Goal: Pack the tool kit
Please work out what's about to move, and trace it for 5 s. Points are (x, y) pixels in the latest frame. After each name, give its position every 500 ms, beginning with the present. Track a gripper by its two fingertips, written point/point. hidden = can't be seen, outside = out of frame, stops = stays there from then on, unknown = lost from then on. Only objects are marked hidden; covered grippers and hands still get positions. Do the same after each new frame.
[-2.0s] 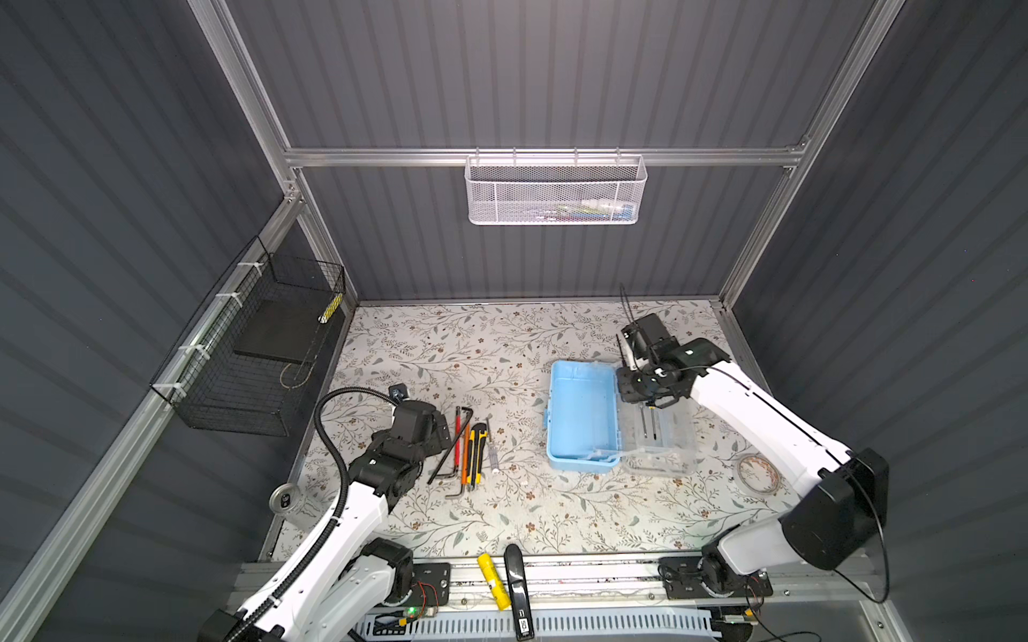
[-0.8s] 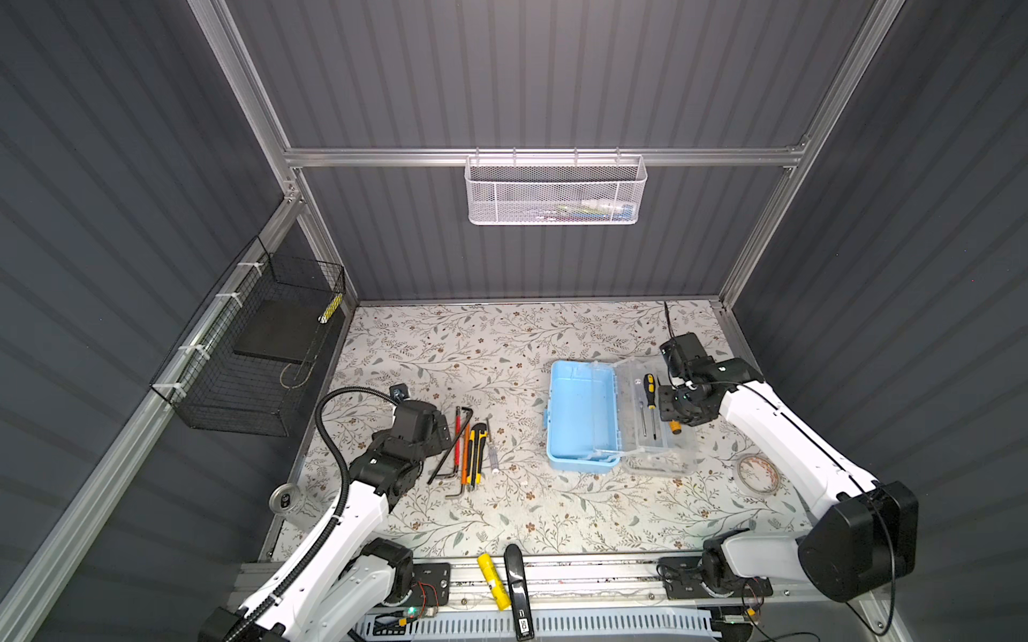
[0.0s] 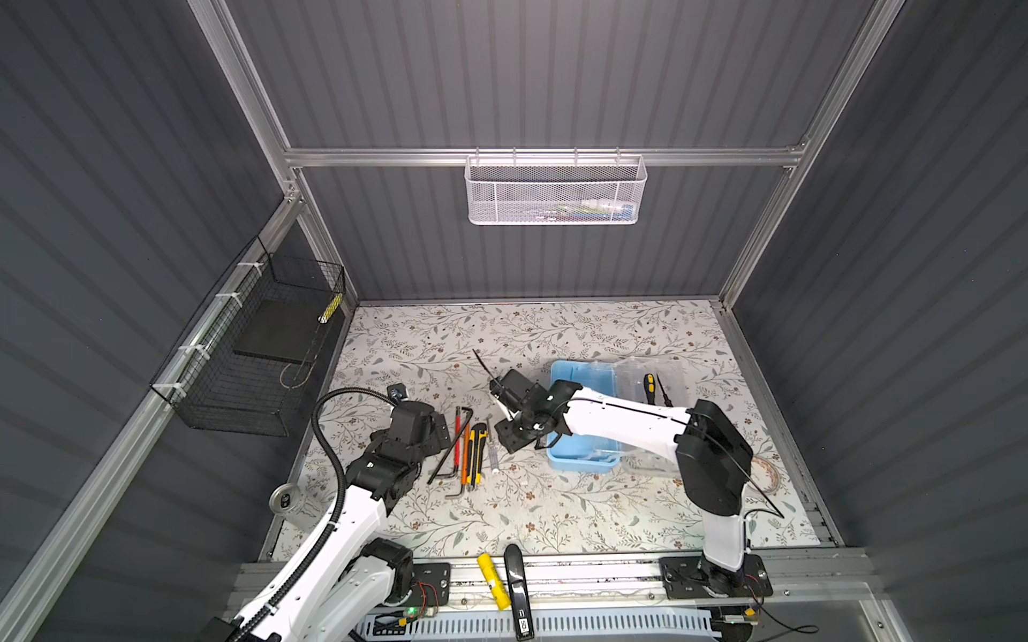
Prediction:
small clear-handled screwdriver: (491, 446) hidden hidden hidden hidden hidden hidden hidden hidden (676, 396) (676, 396)
robot's right gripper: (500, 441)/(518, 430) (484, 459)/(500, 446) (492, 458)/(504, 449) (506, 450)/(512, 446) (524, 412)/(531, 409) (614, 377)/(621, 376) (670, 399)/(678, 398) (676, 411)/(684, 411) (660, 400)/(680, 398) (533, 411)/(552, 403) (478, 455)/(501, 438)

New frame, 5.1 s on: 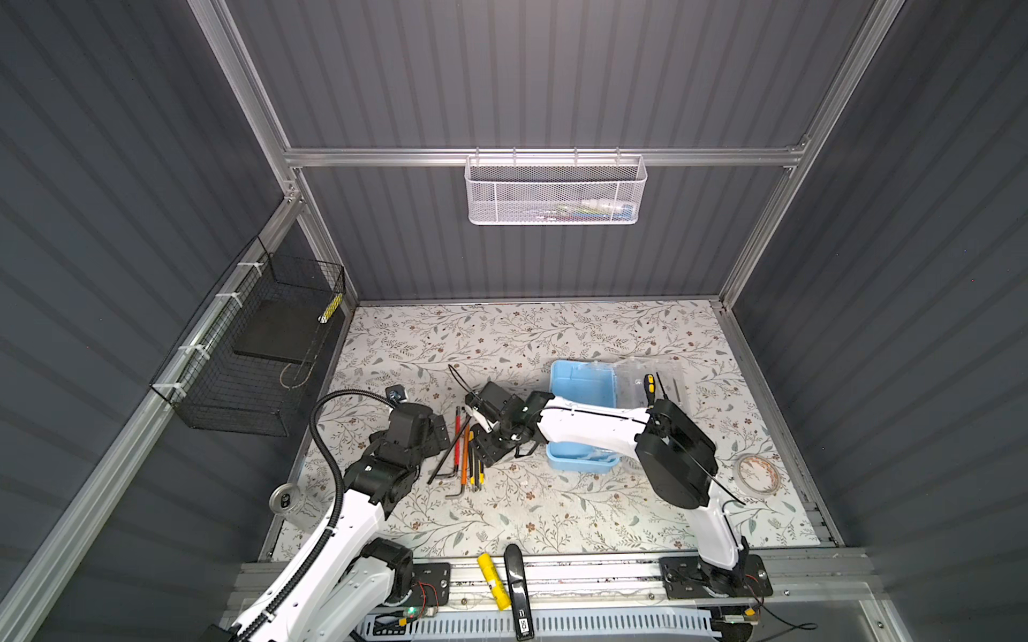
yellow and black utility knife: (477, 454) (477, 456) (498, 448) (498, 448) (498, 446) (504, 430) (540, 405) (595, 406) (608, 412) stops
robot's left gripper: (393, 434)/(436, 422) (393, 434)/(436, 422) (393, 434)/(436, 422) (393, 434)/(436, 422) (392, 434)/(436, 422) (390, 439)/(433, 425) (400, 441)/(441, 425) (404, 442)/(442, 423) (408, 451)/(443, 430) (413, 464)/(446, 439) (430, 462)/(458, 436)
robot's right gripper: (476, 456)/(498, 438) (477, 458)/(498, 440) (498, 445)/(519, 428) (487, 449)/(507, 430) (490, 455)/(506, 440) (495, 447)/(506, 438) (538, 395)/(552, 391) (593, 399)/(608, 399) (602, 407)/(617, 407) (594, 407)/(616, 406) (574, 396)/(599, 394)

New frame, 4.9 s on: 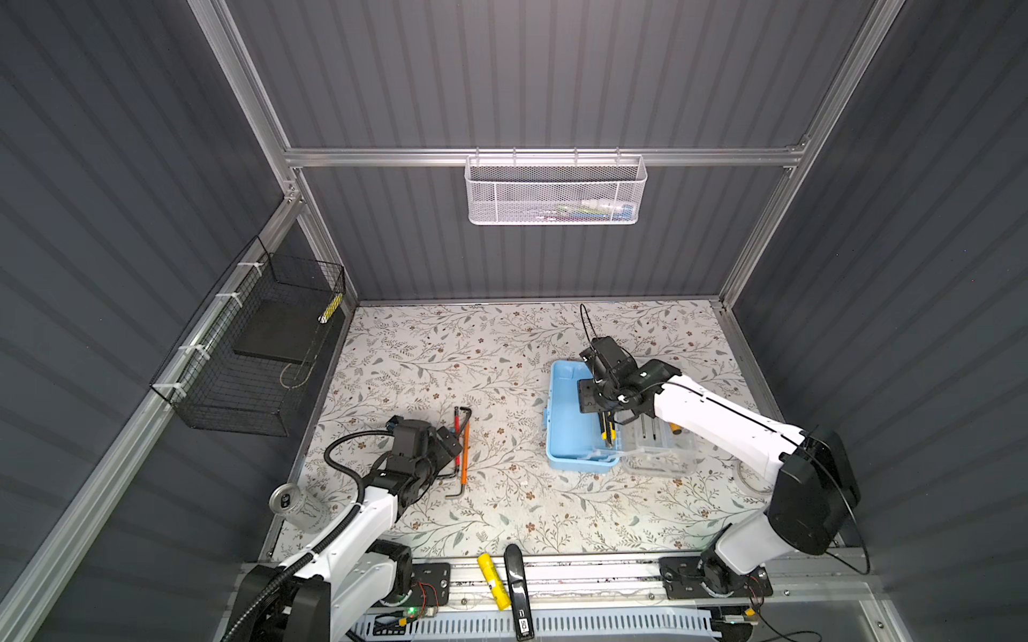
orange hex key: (464, 459) (469, 458) (475, 458) (480, 457) (484, 455) (493, 449) (512, 437) (550, 414) (565, 407) stops
robot's left gripper: (428, 463)/(456, 437) (453, 464)/(483, 442) (429, 453)/(463, 429) (401, 467)/(439, 443) stops
robot's right gripper: (579, 397)/(604, 395) (526, 414)/(548, 407) (490, 443)/(506, 434) (479, 462)/(491, 452) (481, 458)/(491, 449) (484, 449)/(488, 446) (501, 430)/(504, 428) (550, 396)/(554, 395) (561, 403)/(566, 403) (563, 409)/(567, 408) (560, 409)/(573, 408)

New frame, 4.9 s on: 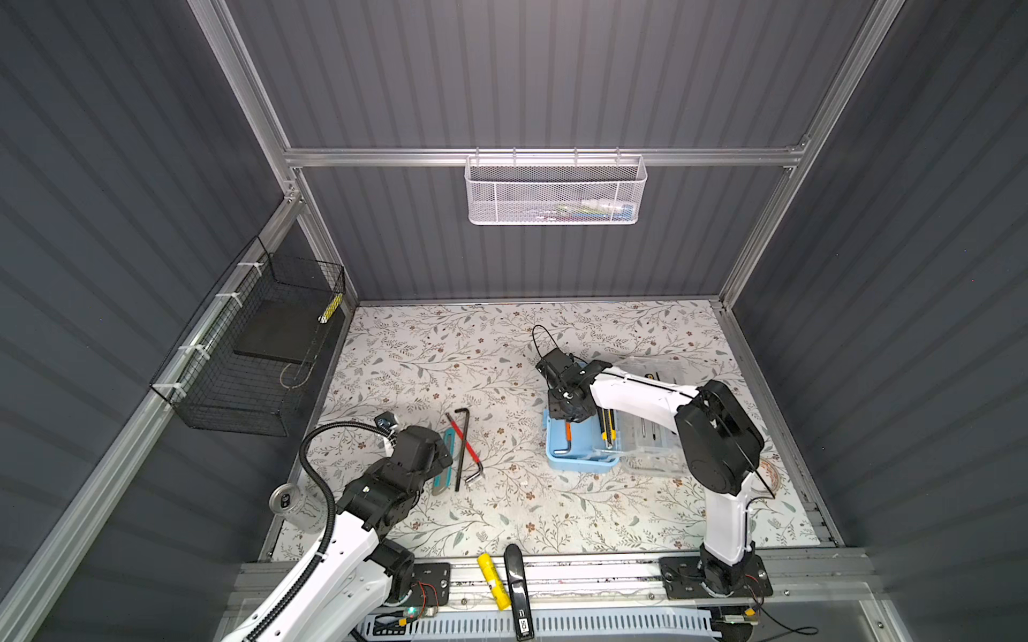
red hex key: (466, 445) (466, 445) (466, 445) (467, 444) (472, 441) (487, 435) (508, 423) (541, 409) (561, 407) (564, 414) (571, 418)
robot's right gripper: (559, 409)/(572, 408) (529, 395)/(542, 391) (475, 452)/(485, 443) (464, 456)/(474, 446) (471, 450)/(475, 447) (494, 442)/(496, 439) (512, 429)/(515, 426) (550, 403)/(554, 402) (568, 411)/(572, 410) (571, 417)/(575, 416) (573, 427)/(580, 425)

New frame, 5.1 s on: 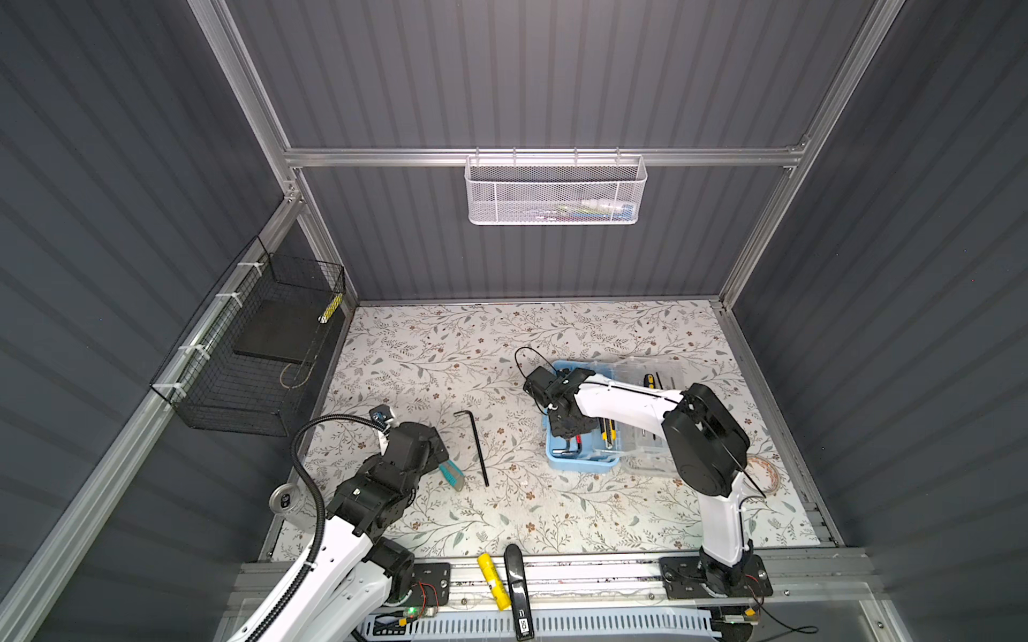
black hex key: (475, 446) (475, 446) (475, 446) (478, 445) (482, 442) (498, 432) (543, 409) (566, 406) (569, 411) stops
robot's right gripper: (570, 426)/(581, 424) (542, 395)/(556, 392) (479, 429)/(491, 422) (467, 444)/(478, 435) (475, 444)/(481, 439) (490, 435)/(493, 434) (531, 395)/(534, 394) (570, 398)/(573, 398) (570, 409)/(572, 409) (566, 406)/(575, 406) (522, 398)/(540, 393)

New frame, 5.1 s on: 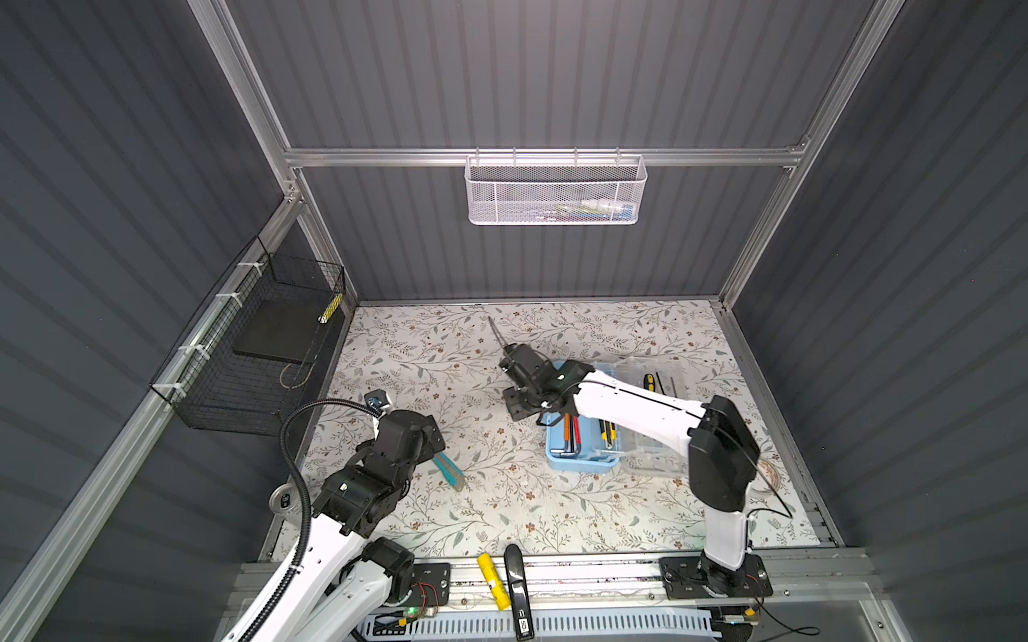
teal utility knife: (443, 464) (443, 464) (443, 464) (443, 461) (456, 440) (510, 392) (583, 392) (610, 407) (618, 407) (624, 405) (628, 404)
robot's left gripper: (385, 440)/(430, 421) (366, 434)/(414, 416) (360, 437)/(410, 418) (362, 435)/(412, 418) (362, 432)/(413, 417) (387, 409)/(436, 397) (443, 393)/(485, 389) (466, 400)/(504, 399) (469, 404)/(506, 405) (484, 406)/(519, 407) (531, 405)/(566, 412)
robot's right gripper: (507, 404)/(525, 397) (445, 458)/(463, 437) (434, 484)/(450, 459) (441, 473)/(453, 456) (450, 462)/(458, 452) (509, 391)/(521, 387) (590, 391)/(603, 390) (607, 407)/(620, 407) (602, 403)/(623, 402) (600, 395)/(616, 395) (635, 385)/(653, 388)

